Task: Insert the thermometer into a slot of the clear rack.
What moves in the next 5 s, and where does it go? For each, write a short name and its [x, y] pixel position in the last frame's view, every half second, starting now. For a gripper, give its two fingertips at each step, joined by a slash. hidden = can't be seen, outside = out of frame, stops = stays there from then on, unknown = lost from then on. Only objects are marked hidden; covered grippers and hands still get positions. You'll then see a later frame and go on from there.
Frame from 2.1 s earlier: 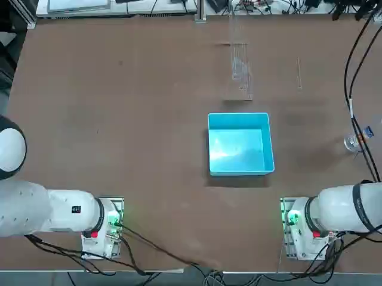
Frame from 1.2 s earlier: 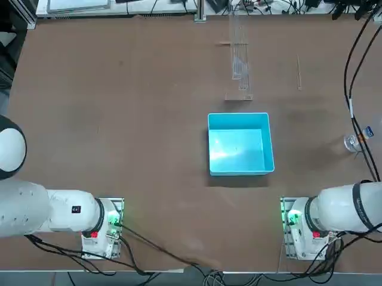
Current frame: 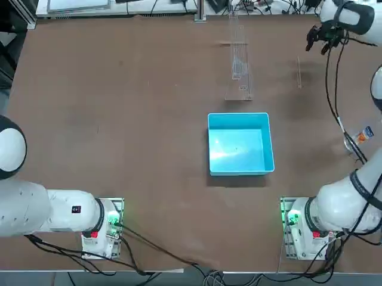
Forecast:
black two-finger gripper: [307, 51]/[322, 54] [300, 59]/[315, 63] [297, 65]/[311, 69] [296, 66]/[309, 69] [295, 68]/[308, 70] [294, 69]/[307, 72] [294, 71]/[306, 73] [294, 71]/[305, 73] [294, 72]/[304, 74] stops

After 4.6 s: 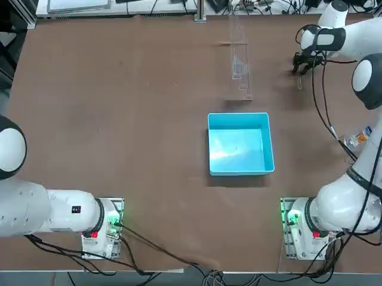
thin clear glass thermometer: [299, 73] [299, 73] [299, 72] [299, 63] [289, 55] [276, 49] [263, 47] [254, 51] [250, 52] [248, 53] [247, 54]
black two-finger gripper: [294, 73]/[303, 74] [295, 72]/[301, 74] [295, 72]/[300, 73] [295, 62]/[300, 64] [285, 53]/[290, 55] [271, 47]/[276, 48] [258, 43]/[264, 46] [249, 48]/[255, 50] [246, 50]/[251, 52] [244, 50]/[249, 52] [242, 51]/[247, 53]

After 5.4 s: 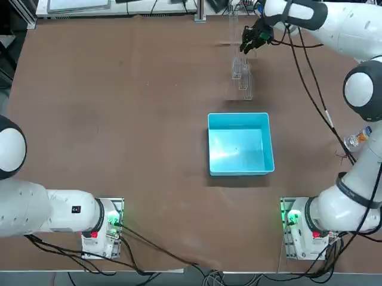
black two-finger gripper: [241, 51]/[246, 54] [241, 51]/[246, 54] [241, 51]/[246, 54] [241, 51]/[246, 54] [241, 51]/[246, 54] [241, 52]/[246, 55] [241, 49]/[249, 52] [242, 45]/[253, 49] [250, 38]/[263, 42] [266, 28]/[281, 30] [285, 17]/[303, 17]

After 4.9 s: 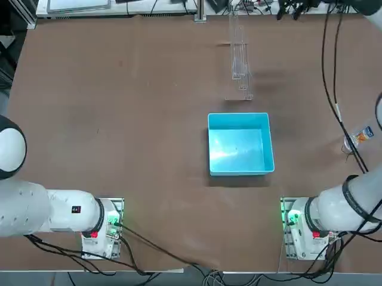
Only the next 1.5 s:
black two-finger gripper: [278, 19]/[295, 20] [305, 10]/[325, 10] [320, 12]/[342, 11] [324, 14]/[347, 12]

